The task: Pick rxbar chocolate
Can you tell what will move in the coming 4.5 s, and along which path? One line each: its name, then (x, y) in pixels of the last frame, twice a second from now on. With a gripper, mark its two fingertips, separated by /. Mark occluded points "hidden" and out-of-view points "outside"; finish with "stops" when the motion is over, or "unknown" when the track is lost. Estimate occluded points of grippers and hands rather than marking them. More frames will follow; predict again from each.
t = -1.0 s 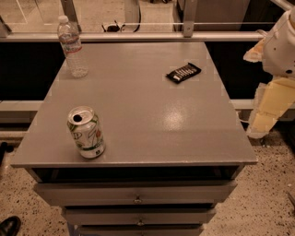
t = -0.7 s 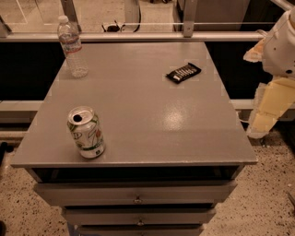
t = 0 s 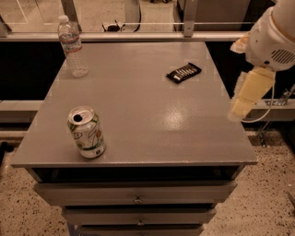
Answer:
black chocolate RXBAR: (183, 73) (183, 73) (183, 73) (183, 73) (183, 73) (183, 73) (183, 74) (182, 67) (180, 58) (174, 48)
robot gripper: (234, 119)/(231, 113) (210, 96)/(209, 91) (191, 81)/(192, 75) (180, 79)/(182, 73) (175, 79)/(178, 73) (173, 80)/(177, 73) (173, 80)/(176, 75) (176, 71)/(177, 67) (178, 52)/(178, 48) (174, 40)/(174, 37)

